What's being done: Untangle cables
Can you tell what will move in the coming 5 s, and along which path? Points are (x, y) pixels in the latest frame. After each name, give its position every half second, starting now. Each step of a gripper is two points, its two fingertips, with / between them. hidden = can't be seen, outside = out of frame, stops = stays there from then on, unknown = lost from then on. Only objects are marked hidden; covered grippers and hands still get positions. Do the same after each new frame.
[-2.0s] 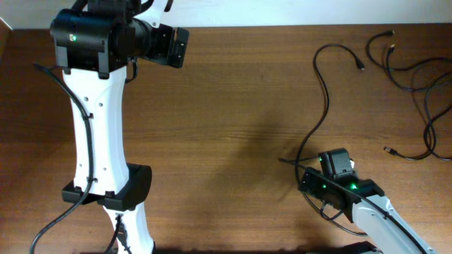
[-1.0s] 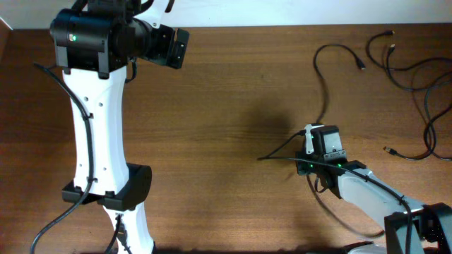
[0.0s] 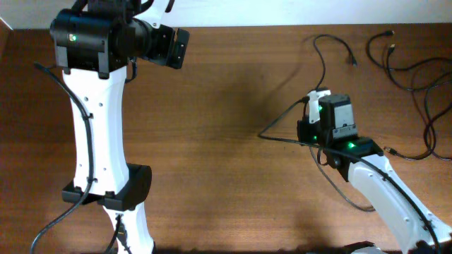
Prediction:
black cable: (328, 123) (338, 100) (347, 89) (344, 76) (347, 71) (335, 80) stops
robot's left gripper: (142, 33)/(184, 47) (146, 37)/(187, 51) (146, 37)/(187, 51) (146, 37)/(187, 51) (146, 37)/(187, 51) (145, 37)/(186, 51) (145, 37)/(186, 51) (146, 37)/(187, 51) (153, 37)/(194, 53) (144, 35)/(187, 52) (144, 35)/(187, 51)
robot's right gripper: (305, 118)/(305, 118) (318, 82)/(319, 82) (332, 56)/(332, 56) (326, 38)/(327, 38) (336, 40)/(336, 40) (297, 69)/(310, 67) (295, 66)/(323, 61) (329, 14)/(372, 5) (342, 5)/outside (334, 66)/(379, 59) (342, 117)/(383, 118)

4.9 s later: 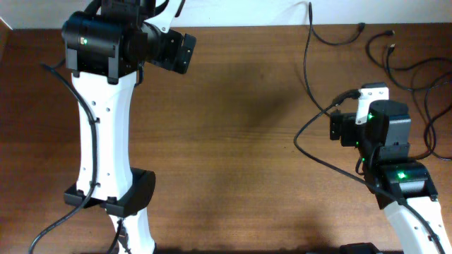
robot's left gripper: (144, 35)/(187, 51) (142, 34)/(186, 51) (141, 34)/(185, 51) (141, 34)/(185, 51) (141, 34)/(185, 51) (141, 34)/(185, 51) (141, 34)/(185, 51) (140, 34)/(185, 51) (145, 7)/(191, 24) outside/(177, 11) (131, 122)/(174, 133)
robot's right gripper: (338, 112)/(380, 110) (343, 136)/(383, 136) (336, 150)/(378, 148) (336, 151)/(378, 149) (336, 151)/(378, 149) (352, 146)/(398, 145) (329, 153)/(367, 151) stops

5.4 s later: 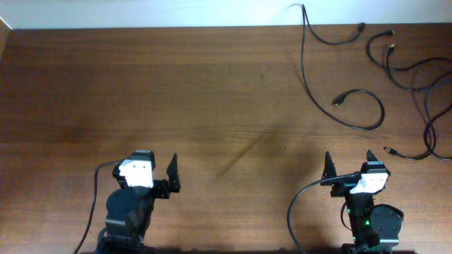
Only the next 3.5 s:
robot's left gripper: (138, 153)/(175, 155) (132, 159)/(167, 158) (128, 156)/(165, 155) stops

